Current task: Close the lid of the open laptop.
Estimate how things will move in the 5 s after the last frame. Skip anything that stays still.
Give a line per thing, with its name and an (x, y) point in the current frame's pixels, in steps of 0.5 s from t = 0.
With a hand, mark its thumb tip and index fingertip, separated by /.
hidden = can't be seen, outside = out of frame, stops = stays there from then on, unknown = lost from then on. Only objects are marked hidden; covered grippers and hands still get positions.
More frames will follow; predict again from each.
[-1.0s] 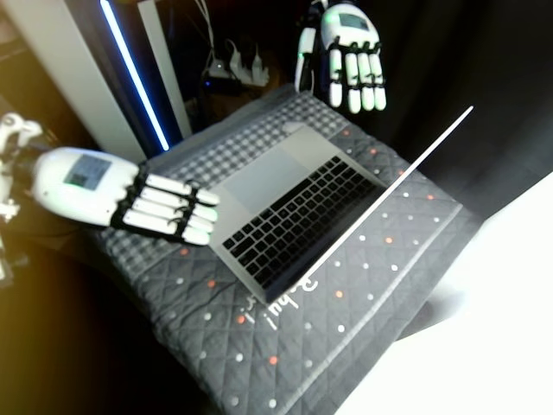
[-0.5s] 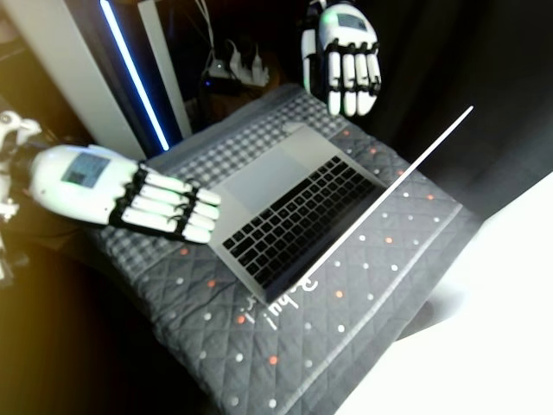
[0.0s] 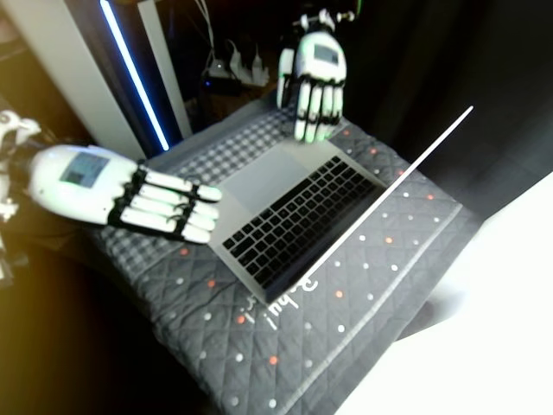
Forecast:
silver laptop: (309, 207) (309, 207) (309, 207) (309, 207) (309, 207) (295, 191) (284, 188) (281, 195) (283, 203) stops
left robot hand: (161, 194)/(220, 195) (184, 176)/(249, 171) (232, 155)/(312, 144) (266, 168)/(356, 169) (301, 180)/(400, 195) (262, 150)/(323, 163) (225, 135)/(270, 141) (208, 154)/(246, 158) (199, 175)/(237, 179) (196, 165)/(245, 162) (188, 147)/(251, 137)
right robot hand: (280, 107)/(299, 139) (273, 114)/(294, 146) (270, 113)/(293, 145) (268, 115)/(291, 145) (266, 117)/(289, 145) (269, 113)/(291, 142) (283, 97)/(298, 119) (316, 66)/(327, 72) (340, 46)/(362, 44) (341, 45)/(372, 31) (344, 43)/(388, 15)

